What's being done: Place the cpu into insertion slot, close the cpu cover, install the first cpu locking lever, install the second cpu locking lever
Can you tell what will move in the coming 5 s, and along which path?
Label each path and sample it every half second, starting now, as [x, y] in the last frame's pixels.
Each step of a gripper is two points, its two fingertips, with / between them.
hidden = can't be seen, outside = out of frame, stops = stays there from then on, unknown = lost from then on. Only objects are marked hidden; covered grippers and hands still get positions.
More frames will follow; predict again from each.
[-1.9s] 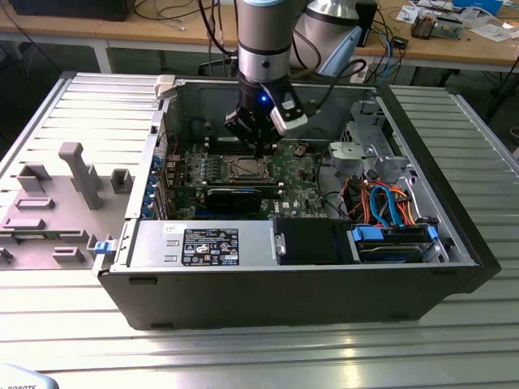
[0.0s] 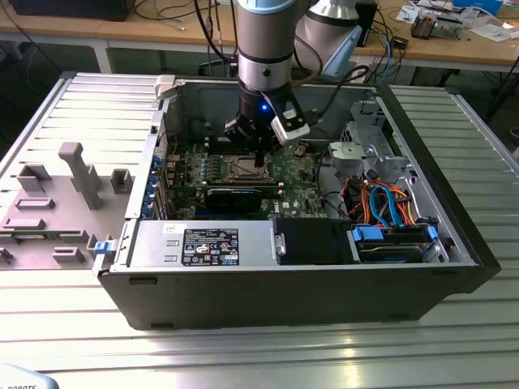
gripper: [260, 165]/[260, 165] [253, 166]/[253, 166] [253, 166]/[253, 166] [253, 166]/[253, 166] [253, 166]/[253, 166] [253, 167]/[253, 167] [253, 169]/[252, 169] [250, 171]/[249, 171] [244, 174]/[244, 174] [239, 176]/[239, 176] [236, 176]/[235, 176]

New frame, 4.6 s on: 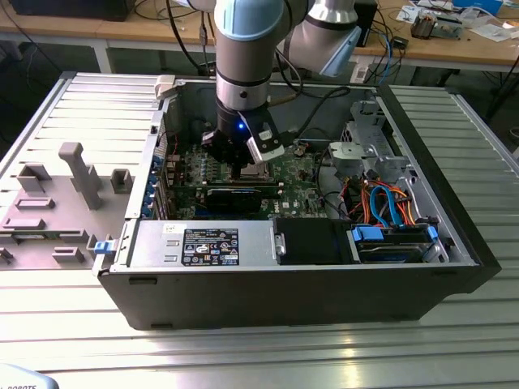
gripper: [238, 176]/[237, 176] [235, 177]/[235, 177] [234, 178]/[234, 178] [231, 179]/[231, 179] [230, 179]/[229, 179] stops

